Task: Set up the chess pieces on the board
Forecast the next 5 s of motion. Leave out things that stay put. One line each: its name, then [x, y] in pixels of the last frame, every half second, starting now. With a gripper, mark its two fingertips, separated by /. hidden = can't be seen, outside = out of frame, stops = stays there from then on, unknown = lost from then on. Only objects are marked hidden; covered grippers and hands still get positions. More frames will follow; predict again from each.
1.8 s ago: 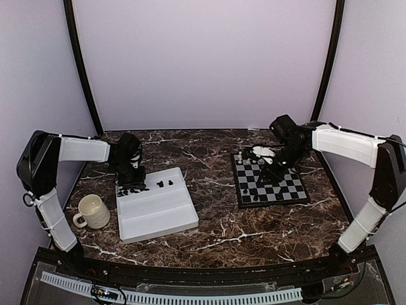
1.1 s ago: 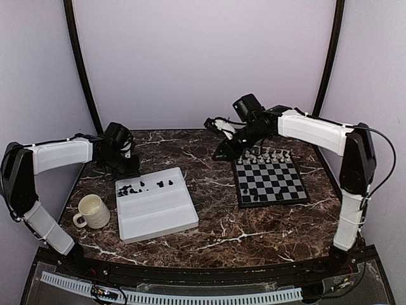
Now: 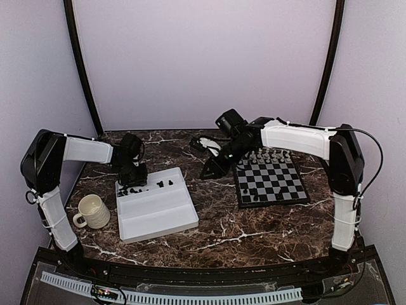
black chess pawn: [142, 184] [141, 185] [164, 164] [182, 169] [188, 171] [190, 170] [190, 171] [191, 173] [205, 176] [223, 180] [241, 185]
robot's left gripper: [140, 184]/[146, 183] [139, 187]/[143, 187] [159, 159]/[162, 160] [180, 166]/[182, 168] [186, 170]/[188, 173] [186, 171]/[188, 174] [188, 172]/[190, 175] [185, 169]/[190, 177] [157, 136]/[178, 157] [158, 144]/[178, 162] [158, 148]/[178, 165]
robot's right gripper: [201, 179]/[205, 174] [202, 179]/[205, 174] [201, 175]/[204, 169] [201, 154]/[203, 153] [197, 158]/[198, 161] [192, 170]/[193, 172] [189, 170]/[189, 172] [189, 172]/[189, 172] [226, 165]/[227, 165] [265, 177]/[265, 177] [263, 185]/[263, 184]

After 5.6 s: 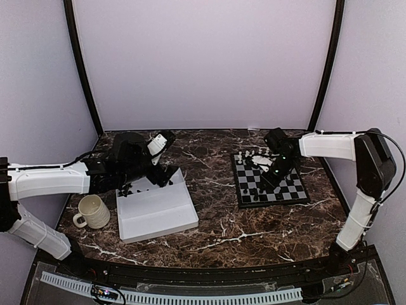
robot's left gripper: [159, 150]/[178, 168] [147, 150]/[167, 162] [119, 179]/[134, 179] [124, 196]/[134, 195] [131, 186]/[136, 186] [127, 179]/[135, 178] [131, 193]/[138, 193] [135, 188]/[138, 188] [133, 180]/[139, 179] [135, 192]/[141, 192] [137, 187]/[142, 188]
robot's right gripper: [262, 188]/[262, 188] [261, 187]/[264, 183] [261, 182]/[265, 178] [262, 182]/[265, 178] [262, 181]/[265, 177] [255, 171]/[258, 167] [252, 174]/[255, 170] [250, 176]/[253, 172] [240, 177]/[243, 173] stops

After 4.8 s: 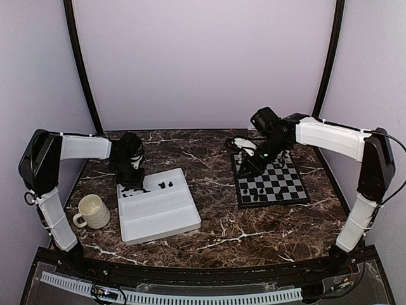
robot's left gripper: [137, 188]/[142, 188] [138, 186]/[143, 186] [138, 181]/[144, 182] [141, 187]/[145, 188] [143, 183]/[145, 183] [148, 154]/[150, 153] [135, 175]/[143, 175] [127, 185]/[135, 186] [124, 187]/[134, 189] [125, 187]/[134, 189] [128, 191]/[131, 192]
robot's right gripper: [238, 178]/[241, 173] [238, 179]/[240, 174] [238, 181]/[241, 176] [238, 181]/[240, 176] [238, 181]/[240, 177] [224, 163]/[227, 159] [215, 171]/[217, 166] [215, 173]/[217, 168] [215, 175]/[217, 170] [215, 176]/[217, 171] [215, 179]/[217, 174]

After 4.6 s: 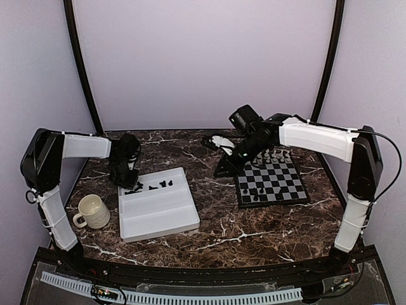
black chess pawn: hidden hidden hidden [128, 187] [128, 187] [127, 186] [128, 185] [172, 174] [194, 173] [200, 174] [200, 174]
robot's left gripper: [126, 187]/[133, 189] [129, 192]/[132, 193] [129, 191]/[132, 191] [129, 181]/[129, 181] [125, 185]/[132, 186] [125, 187]/[131, 187] [127, 186]/[131, 186] [158, 167]/[161, 168] [195, 171]/[197, 174] [198, 174]/[199, 178] [198, 175]/[200, 178]
robot's right gripper: [215, 176]/[217, 172] [215, 180]/[217, 176] [213, 182]/[215, 178] [214, 183]/[216, 178] [216, 183]/[218, 178] [217, 184]/[219, 179] [216, 183]/[218, 178] [216, 170]/[219, 166] [213, 162]/[215, 162] [207, 165]/[207, 168] [201, 174]/[202, 176]

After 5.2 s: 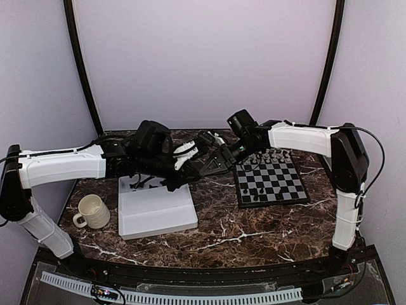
black chess pawn: [200, 174] [200, 174] [217, 171] [272, 178] [271, 186] [270, 189] stops
robot's left gripper: [198, 175]/[200, 178] [197, 173]/[199, 179] [173, 142]/[192, 165] [159, 136]/[180, 150] [160, 137]/[180, 150] [159, 137]/[180, 150] [159, 139]/[179, 152] [156, 140]/[177, 152] [127, 169]/[138, 170] [128, 185]/[138, 187] [130, 183]/[139, 186]
robot's right gripper: [200, 174]/[201, 176] [200, 174]/[200, 175] [222, 169]/[222, 168] [273, 177]/[274, 176] [272, 185]/[273, 184] [270, 186]/[271, 186] [270, 190]/[271, 189] [269, 189]/[273, 186] [268, 176]/[272, 171] [267, 176]/[271, 172] [266, 178]/[270, 174]

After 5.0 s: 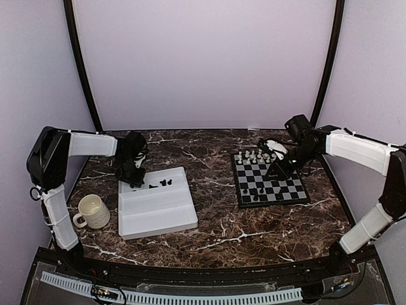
small black chess piece: [133, 185] [133, 186] [142, 177] [153, 162] [173, 161] [197, 166] [212, 169] [220, 172] [228, 174] [237, 182] [248, 195]
robot's left gripper: [130, 183]/[139, 186] [129, 187]/[135, 189] [131, 186]/[135, 187] [138, 166]/[142, 167] [185, 165]/[188, 169] [203, 167]/[205, 171] [205, 168]/[207, 172] [206, 168]/[208, 172] [201, 165]/[206, 174] [180, 161]/[187, 171] [177, 159]/[185, 168]
robot's right gripper: [266, 178]/[270, 174] [266, 178]/[269, 174] [266, 179]/[269, 175] [261, 161]/[264, 157] [224, 157]/[226, 157] [211, 167]/[212, 168] [211, 166]/[211, 167] [210, 166]/[210, 167] [215, 169]/[216, 169] [246, 186]/[247, 184] [247, 197]/[248, 195]

